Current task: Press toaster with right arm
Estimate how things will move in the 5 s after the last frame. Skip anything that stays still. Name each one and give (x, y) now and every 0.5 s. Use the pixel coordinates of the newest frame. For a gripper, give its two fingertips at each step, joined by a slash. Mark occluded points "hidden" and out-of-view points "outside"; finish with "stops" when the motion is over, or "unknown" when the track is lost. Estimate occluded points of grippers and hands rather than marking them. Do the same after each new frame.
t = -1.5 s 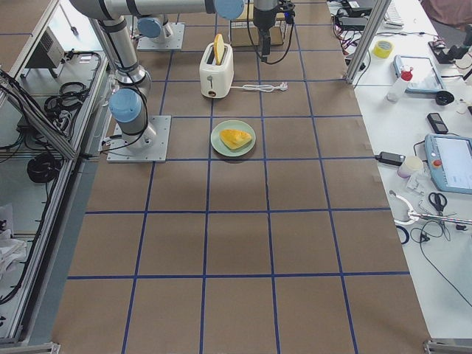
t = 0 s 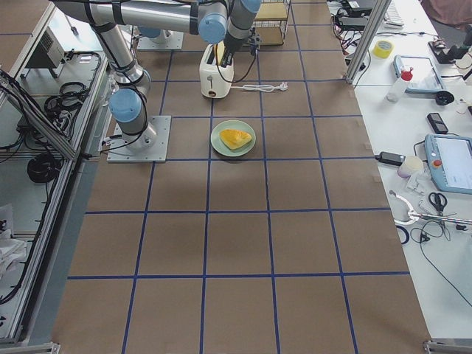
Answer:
robot gripper: (223, 67)/(223, 66) (219, 73)/(219, 72) (214, 77)/(215, 76) (211, 77)/(212, 76) (208, 77)/(209, 76) (208, 79)/(209, 77) (209, 80)/(209, 79) (210, 82)/(210, 81) (210, 84)/(210, 83) stops

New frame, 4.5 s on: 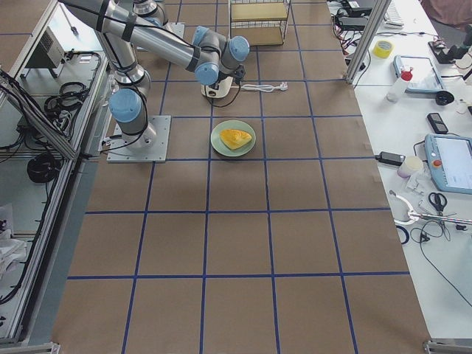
robot gripper: (210, 87)/(210, 86) (210, 88)/(210, 86) (213, 87)/(213, 86) (223, 83)/(223, 81) (243, 75)/(243, 73) (258, 68)/(257, 66) (262, 63)/(262, 62) (263, 61)/(263, 60) (260, 62)/(260, 61) stops

